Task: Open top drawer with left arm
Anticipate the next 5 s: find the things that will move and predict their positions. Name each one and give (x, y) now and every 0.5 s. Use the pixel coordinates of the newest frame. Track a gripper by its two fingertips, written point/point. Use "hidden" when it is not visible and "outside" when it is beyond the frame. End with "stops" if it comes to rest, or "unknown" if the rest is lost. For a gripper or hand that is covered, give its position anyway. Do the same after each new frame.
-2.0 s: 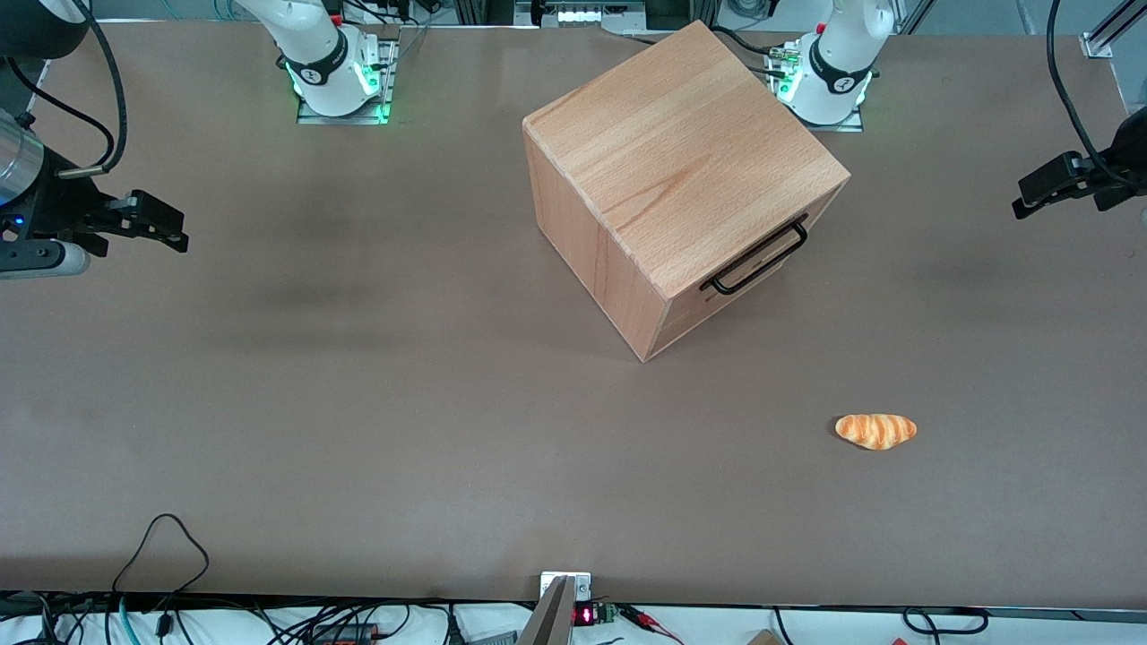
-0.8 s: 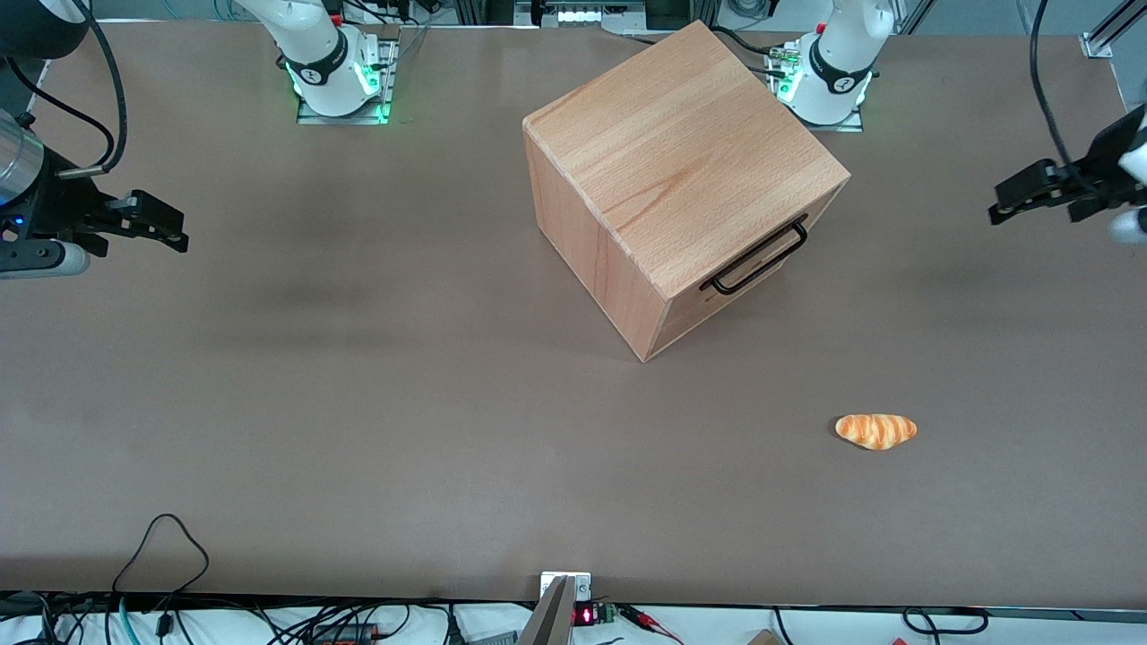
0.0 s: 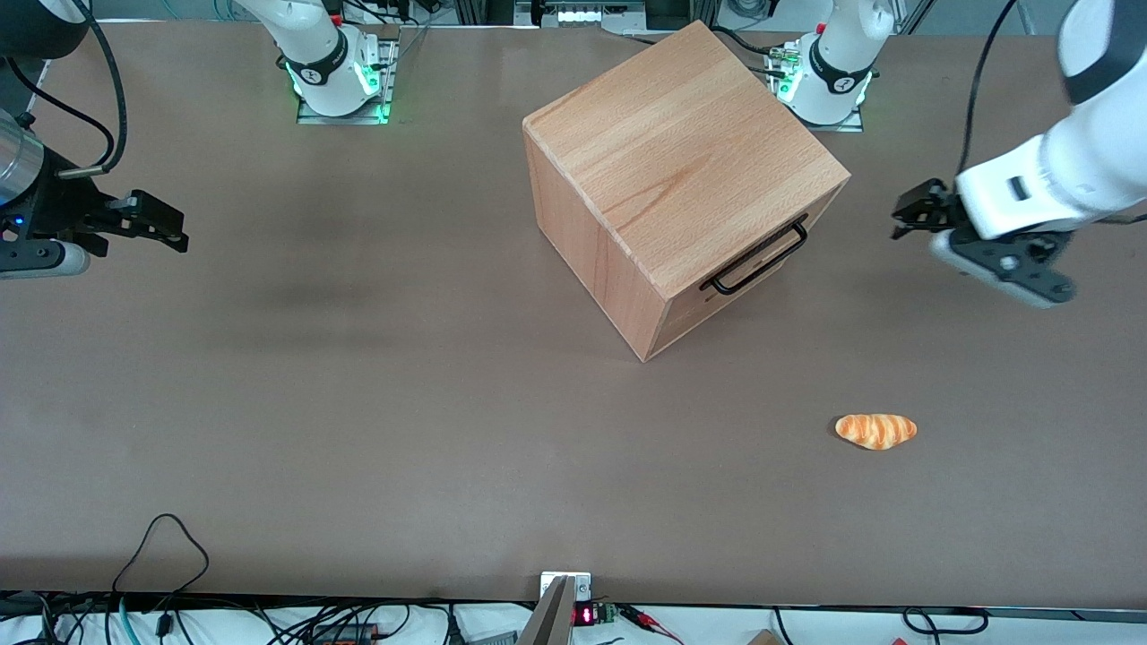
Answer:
wooden top drawer with black handle: (683, 181) (683, 181) (683, 181) (683, 181) (683, 181) (683, 181) (683, 181) (689, 189) (699, 200) (711, 213) (721, 225)
gripper: (898, 234)/(963, 266) (848, 244)/(888, 294) (800, 255)/(832, 305) (775, 260)/(799, 310) (766, 261)/(789, 311) (759, 263)/(781, 311) (755, 263)/(776, 311) (757, 265)/(776, 313) (771, 279)/(791, 326) (781, 291)/(802, 338) (790, 303)/(812, 349)

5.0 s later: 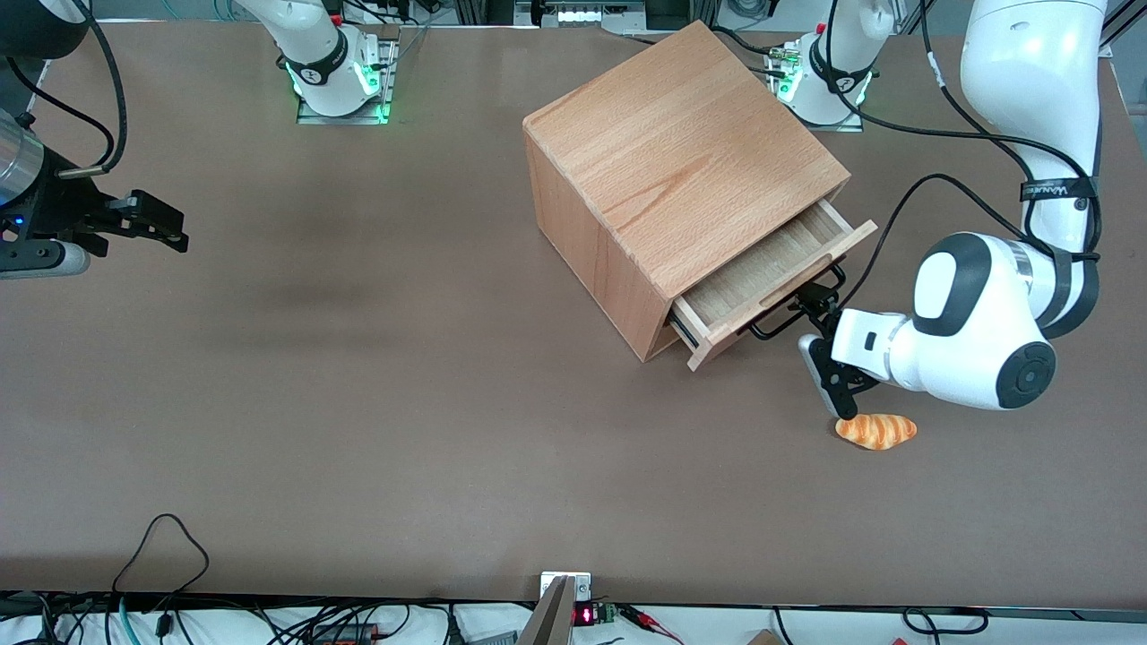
wooden top drawer with black handle: (722, 226) (739, 246) (748, 257) (753, 264) (756, 267) (757, 268) (760, 271) stops
gripper: (790, 304)/(813, 350) (808, 328)/(833, 375) (817, 341)/(845, 388) (826, 351)/(855, 397) (829, 355)/(858, 402) (829, 355)/(859, 401) (832, 356)/(861, 403) (833, 353)/(862, 398) (835, 350)/(864, 393) (846, 350)/(876, 393) (857, 356)/(889, 401)

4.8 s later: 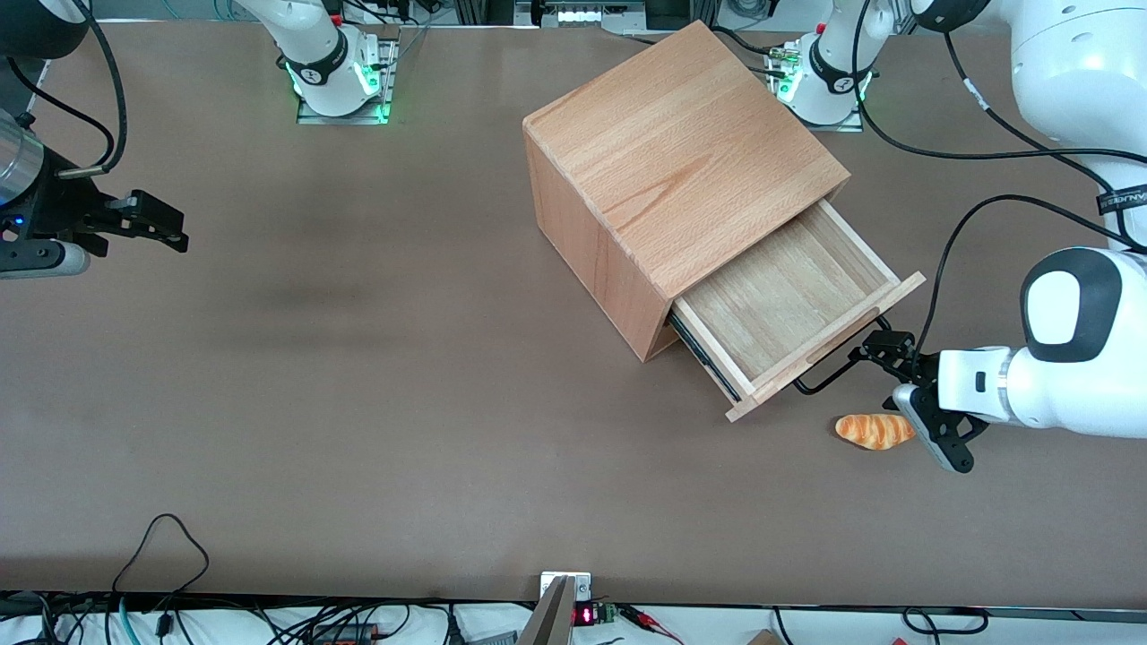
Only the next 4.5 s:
gripper: (852, 354)/(883, 398) (874, 358)/(908, 404) (945, 350)/(988, 398) (1021, 320)/(1085, 364) (1046, 306)/(1124, 321) (1023, 276)/(1097, 277) (1020, 234)/(1094, 232) (1015, 223)/(1087, 219) (1014, 221)/(1089, 215) (1003, 220)/(1078, 216)

